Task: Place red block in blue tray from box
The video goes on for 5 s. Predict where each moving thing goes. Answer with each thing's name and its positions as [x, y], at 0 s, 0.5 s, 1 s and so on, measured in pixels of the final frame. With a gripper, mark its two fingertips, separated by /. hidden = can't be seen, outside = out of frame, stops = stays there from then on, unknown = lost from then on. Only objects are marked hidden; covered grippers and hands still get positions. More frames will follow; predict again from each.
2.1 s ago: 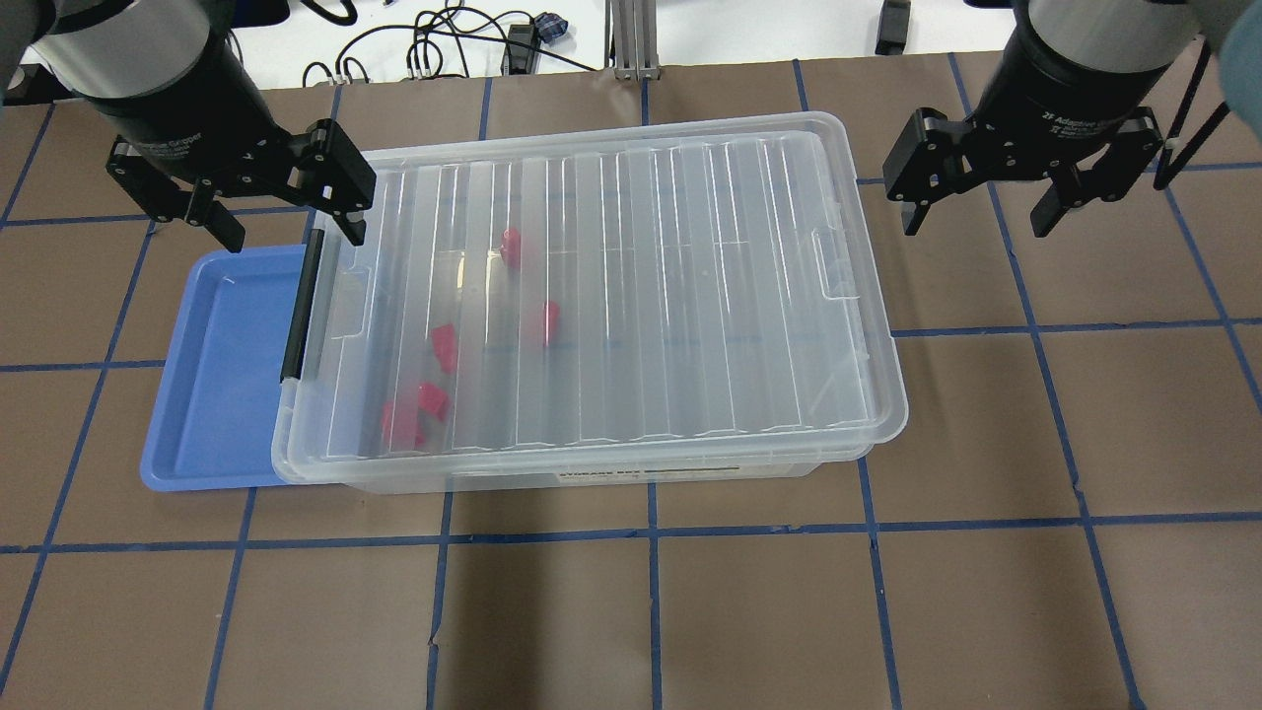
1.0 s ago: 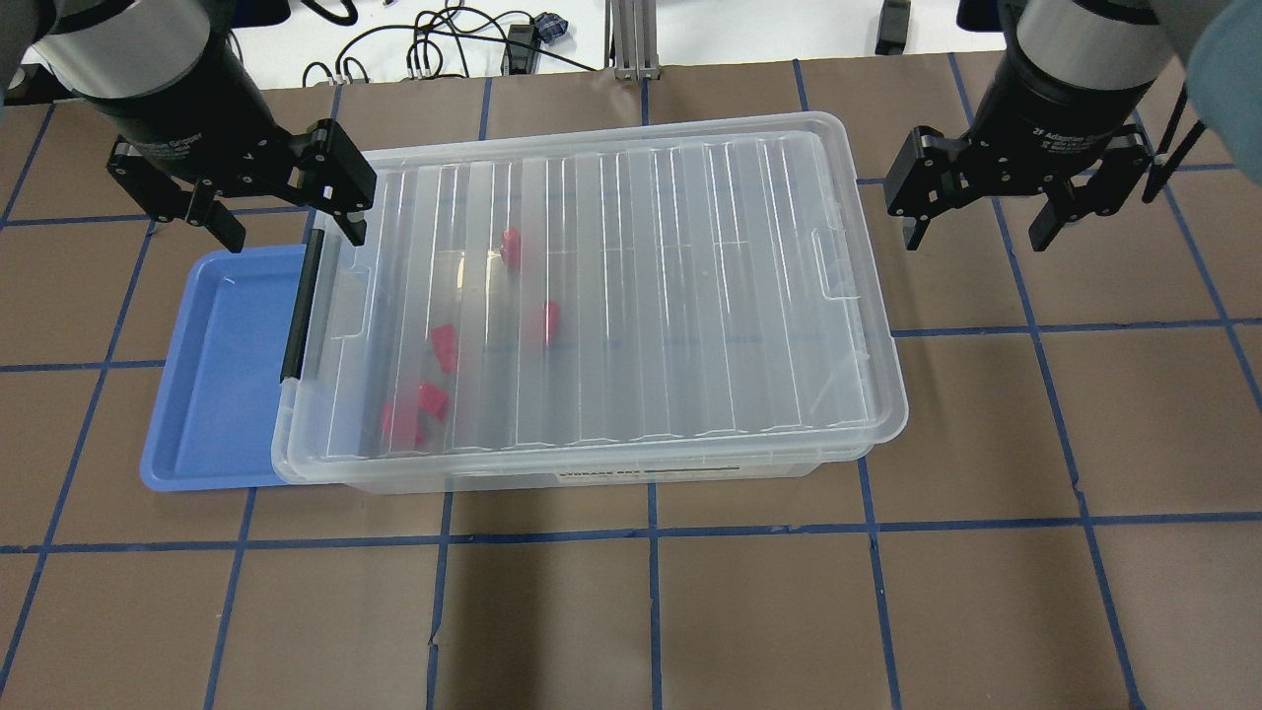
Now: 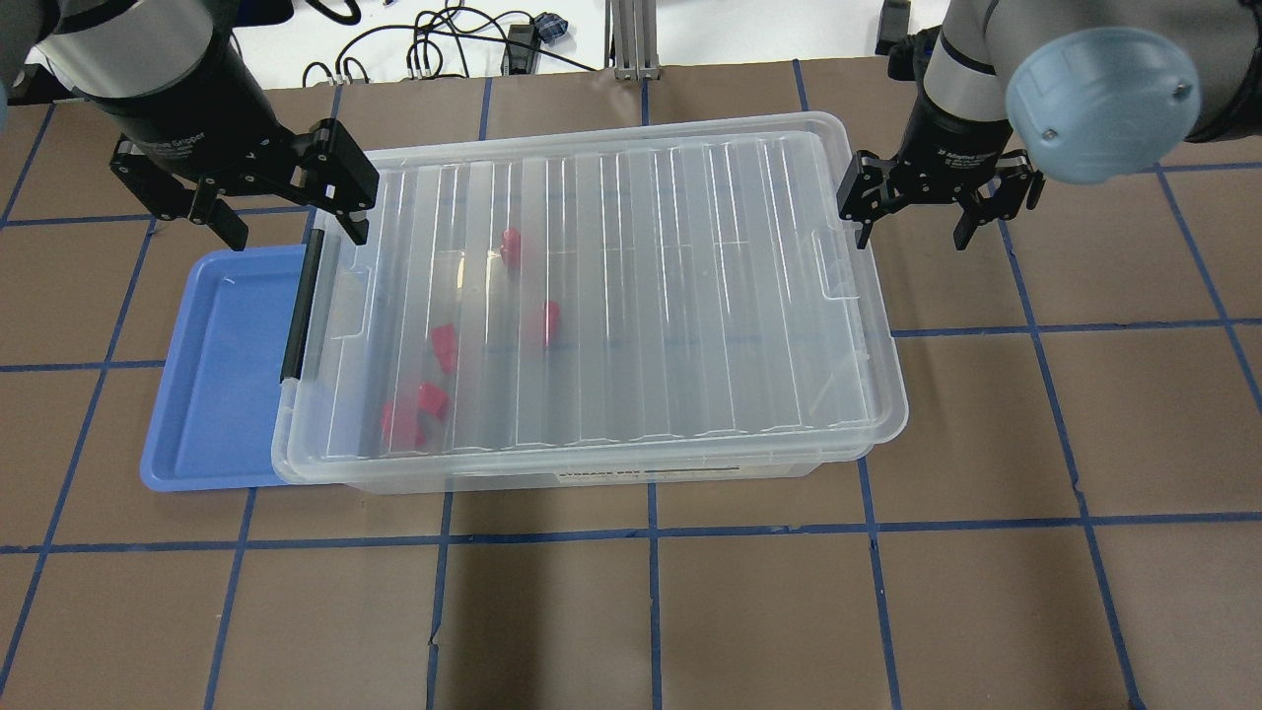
clear plastic box lid: [588, 292] [588, 292] [589, 292] [604, 290] [635, 289] [672, 287] [708, 285] [743, 283] [776, 282] [801, 282] [816, 282]
robot's left gripper: [249, 241]/[359, 235] [249, 240]/[359, 234] [250, 241]/[360, 235] [249, 240]/[359, 234] [249, 240]/[359, 234] [249, 241]/[359, 234] [250, 242]/[360, 236] [285, 230]/[386, 224] [314, 232]/[406, 227] [350, 260]/[433, 251] [383, 295]/[458, 285]
robot's right gripper: [863, 241]/[954, 243] [851, 249]/[936, 250] [850, 250]/[933, 251] [856, 250]/[940, 250] [902, 242]/[987, 244] [932, 236]/[1017, 236] [965, 234]/[1051, 231] [1002, 235]/[1087, 229] [1037, 237]/[1121, 229] [1064, 239]/[1148, 228] [1083, 236]/[1168, 225]

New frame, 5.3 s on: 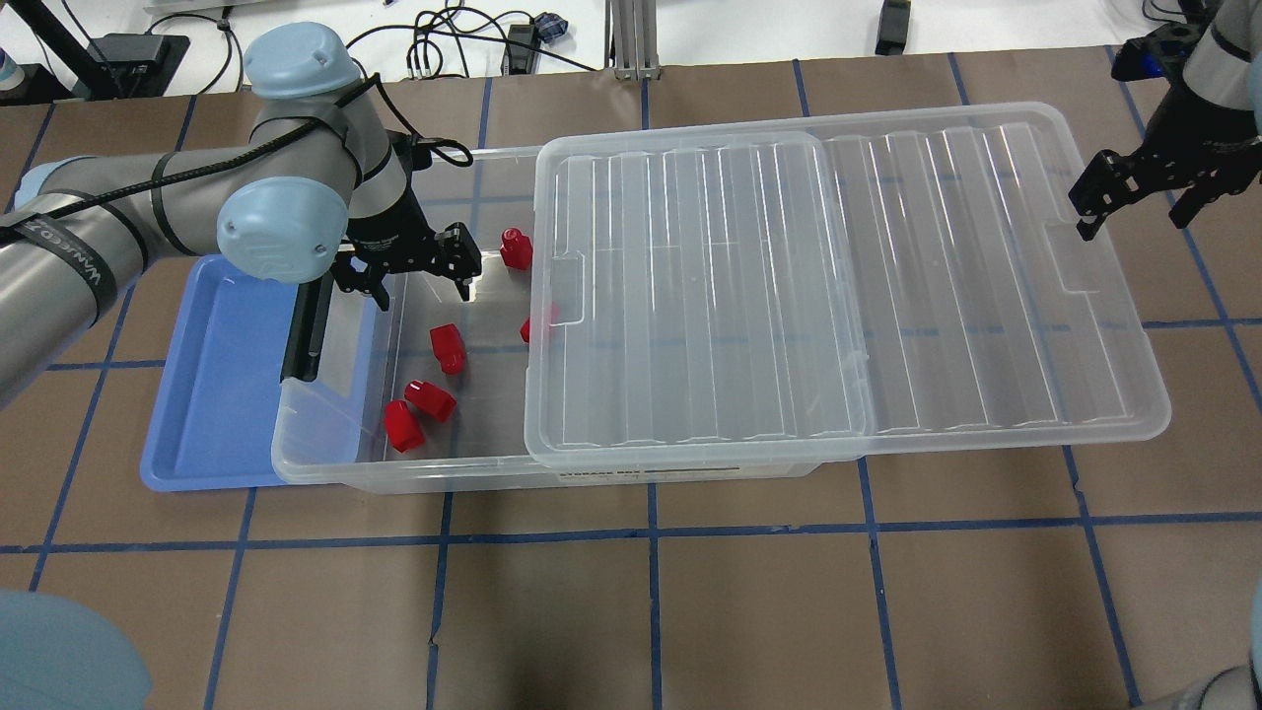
red block: [448, 347] [448, 347] [448, 347] [448, 347] [449, 345] [441, 315] [404, 267] [316, 281] [224, 301] [243, 328] [255, 333]
robot's left gripper: [391, 305]/[464, 296] [403, 314]/[474, 304] [409, 331]/[476, 318] [422, 356]/[480, 341] [445, 353]/[473, 346] [440, 325]/[466, 318] [406, 277]/[435, 270] [260, 258]/[290, 254] [219, 301]/[243, 301] [245, 336]/[269, 336] [185, 293]/[251, 294]
robot's right gripper: [1086, 232]/[1173, 221] [1092, 225]/[1180, 213] [1121, 213]/[1221, 199] [1146, 211]/[1254, 196] [1148, 230]/[1257, 215] [1150, 230]/[1260, 216] [1148, 234]/[1257, 220] [1143, 235]/[1249, 222] [1152, 227]/[1255, 215] [1155, 219]/[1257, 209] [1159, 233]/[1255, 224]

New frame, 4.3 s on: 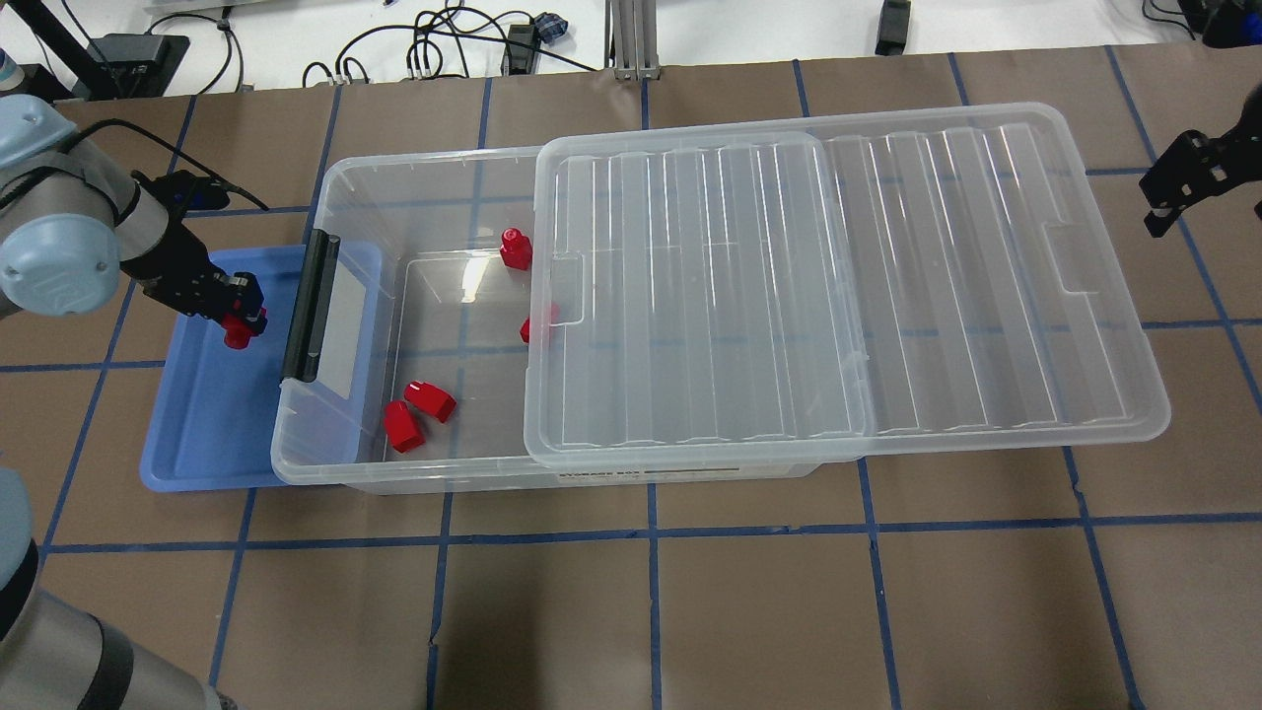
clear plastic box lid: [822, 282] [822, 282] [822, 282] [821, 282] [816, 282] [798, 282] [749, 284] [700, 286] [639, 290] [611, 292] [605, 292]
red block: [239, 325] [250, 331] [261, 337] stops
robot's left gripper: [240, 327]/[264, 327] [208, 317]/[264, 319] [192, 260]/[265, 262] [250, 218]/[342, 222] [270, 205]/[374, 213] [255, 214]/[360, 222] [208, 236]/[312, 232] [234, 258]/[340, 250] [259, 264]/[365, 258] stops
robot's right gripper: [1156, 226]/[1258, 216] [1156, 225]/[1255, 214] [1153, 244]/[1246, 237] [1134, 257]/[1223, 252] [1122, 261]/[1210, 260] [1096, 259]/[1186, 262] [1053, 257]/[1144, 261] [993, 257]/[1084, 263] [927, 257]/[1016, 266] [896, 257]/[983, 269] [897, 247]/[986, 258]

